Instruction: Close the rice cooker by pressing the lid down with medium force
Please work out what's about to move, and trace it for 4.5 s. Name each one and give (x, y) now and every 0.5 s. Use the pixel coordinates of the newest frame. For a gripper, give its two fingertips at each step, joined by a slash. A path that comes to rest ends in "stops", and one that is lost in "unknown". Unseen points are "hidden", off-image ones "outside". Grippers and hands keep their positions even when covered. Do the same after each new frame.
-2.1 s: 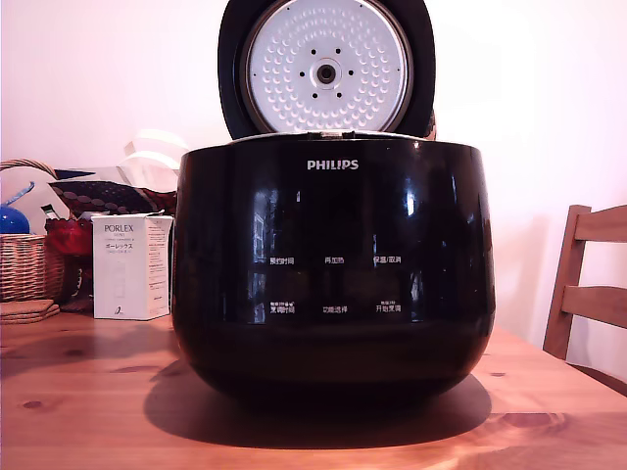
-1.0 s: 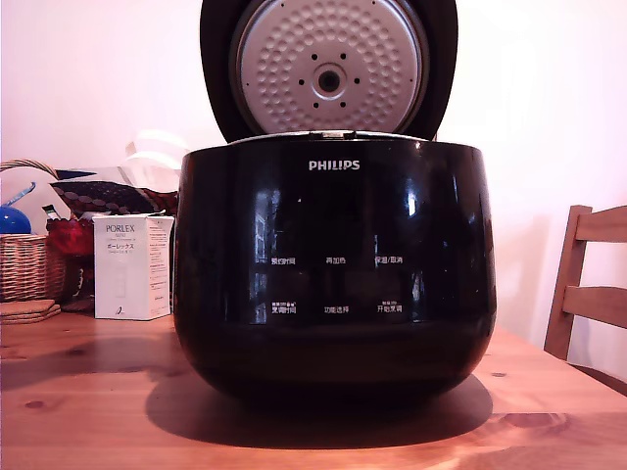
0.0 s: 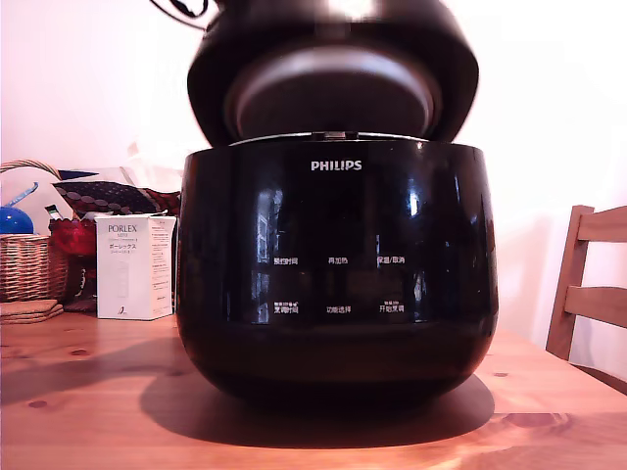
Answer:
black rice cooker lid: (333, 74) (333, 75) (334, 75) (334, 81) (335, 97) (336, 106) (336, 108) (336, 112) stops
black robot gripper: (274, 41)/(286, 37) (275, 39)/(287, 35) (276, 37)/(288, 33) (273, 47)/(285, 43) (268, 79)/(280, 76) (266, 91)/(277, 88) (274, 89)/(284, 86) (281, 91)/(292, 87) (284, 94)/(294, 91) (280, 92)/(289, 89)

